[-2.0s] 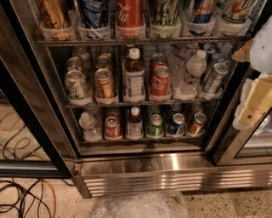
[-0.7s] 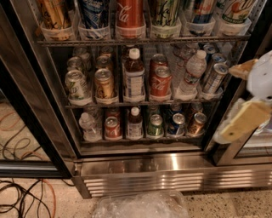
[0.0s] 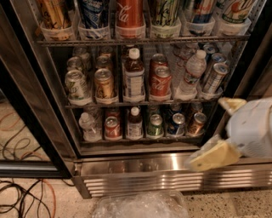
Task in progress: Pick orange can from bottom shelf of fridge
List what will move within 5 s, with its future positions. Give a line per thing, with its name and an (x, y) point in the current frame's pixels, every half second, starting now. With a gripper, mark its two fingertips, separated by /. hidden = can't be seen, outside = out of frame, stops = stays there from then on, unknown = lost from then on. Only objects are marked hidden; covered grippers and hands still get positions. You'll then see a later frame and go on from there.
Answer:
robot gripper: (187, 165)/(220, 100) (178, 169)/(215, 108) (169, 174)/(211, 116) (162, 174)/(209, 122) (163, 164)/(213, 121) (163, 154)/(216, 121) (173, 153)/(230, 126) (173, 153)/(231, 128) (174, 152)/(232, 129) (163, 151)/(220, 133) (152, 150)/(208, 138)

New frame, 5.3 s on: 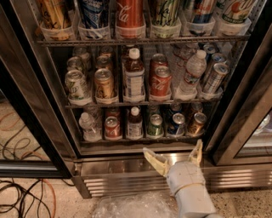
robot gripper: (144, 149)/(200, 141) (146, 148)/(201, 143) (147, 147)/(201, 145) (152, 142)/(204, 142) (156, 140)/(207, 141) (161, 138)/(210, 142) (163, 137)/(211, 142) (165, 138)/(212, 145) (167, 140)/(212, 148) (166, 140)/(211, 148) (169, 138)/(213, 148)

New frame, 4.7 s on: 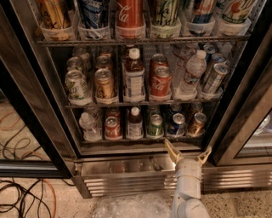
robot gripper: (166, 141)/(211, 148) (171, 137)/(214, 148) (175, 135)/(212, 145) (179, 135)/(207, 142) (186, 135)/(201, 138) (179, 135)/(207, 142) (179, 135)/(208, 141) (180, 132)/(208, 139) (183, 127)/(206, 134) (185, 123)/(206, 130) (185, 120)/(207, 126)

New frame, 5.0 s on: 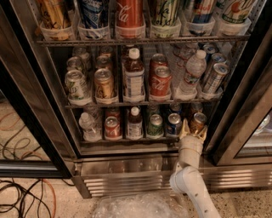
orange soda can: (197, 124) (197, 124) (197, 124) (197, 124) (198, 123) (200, 121) (201, 119) (203, 120) (204, 124) (202, 130) (196, 137)
robot gripper: (185, 120)/(207, 126) (187, 119)/(207, 126) (188, 118)/(207, 125) (189, 118)/(207, 124) (189, 118)/(208, 124) (190, 115)/(210, 122) (192, 113)/(212, 120) (193, 114)/(214, 121) (194, 118)/(215, 125) (191, 125)/(213, 130) (184, 135)/(207, 135)

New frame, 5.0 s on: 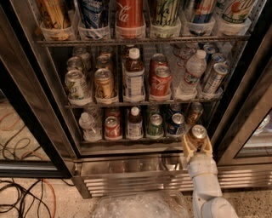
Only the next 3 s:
orange soda can: (196, 137) (190, 142) (187, 145) (183, 145) (177, 147) (170, 152) (164, 158)
robot gripper: (184, 135)/(207, 135) (178, 141)/(200, 139) (175, 143)/(197, 141) (171, 145)/(194, 141) (164, 149)/(187, 142) (156, 156)/(179, 145) (150, 163)/(173, 149)

